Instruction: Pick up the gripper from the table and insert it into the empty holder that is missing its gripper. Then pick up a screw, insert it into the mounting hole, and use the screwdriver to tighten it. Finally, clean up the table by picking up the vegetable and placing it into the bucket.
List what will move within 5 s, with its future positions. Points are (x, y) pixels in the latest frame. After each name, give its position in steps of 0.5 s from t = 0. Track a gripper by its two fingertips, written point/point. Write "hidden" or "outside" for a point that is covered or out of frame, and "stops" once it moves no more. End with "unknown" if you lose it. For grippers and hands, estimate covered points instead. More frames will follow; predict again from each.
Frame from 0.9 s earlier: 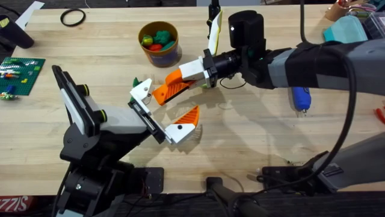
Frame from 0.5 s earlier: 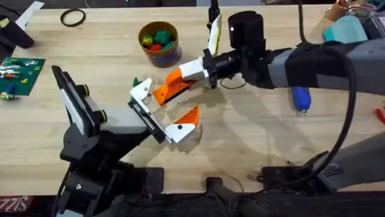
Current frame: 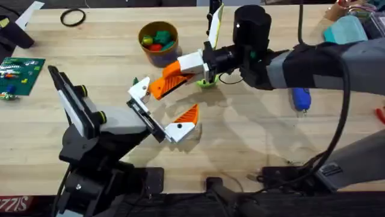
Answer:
orange ribbed gripper finger: (167, 86) (165, 86) (165, 86) (164, 86) (161, 86) (159, 89) (159, 89) (162, 88) (167, 92) (172, 98) (174, 100)
left gripper: (178, 74)/(198, 103) (177, 74)/(197, 102) (180, 76)/(197, 103) (182, 77)/(197, 103) (181, 77)/(195, 102) (179, 80)/(196, 105) (180, 80)/(197, 106) (184, 80)/(199, 110) (188, 87)/(203, 118) (193, 95)/(208, 128) (195, 98)/(209, 131)
right gripper: (162, 75)/(166, 85) (161, 76)/(164, 86) (160, 76)/(163, 86) (158, 76)/(161, 86) (153, 77)/(158, 86) (150, 78)/(155, 88) (149, 78)/(154, 88) (150, 76)/(156, 90) (162, 81)/(168, 97) (177, 89)/(181, 104) (180, 97)/(184, 106)

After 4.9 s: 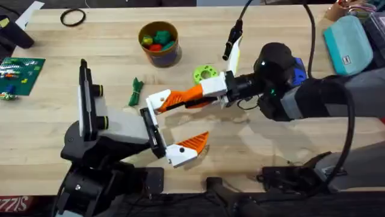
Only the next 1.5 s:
right gripper: (180, 96)/(185, 107) (176, 97)/(180, 105) (175, 97)/(178, 104) (171, 97)/(177, 108)

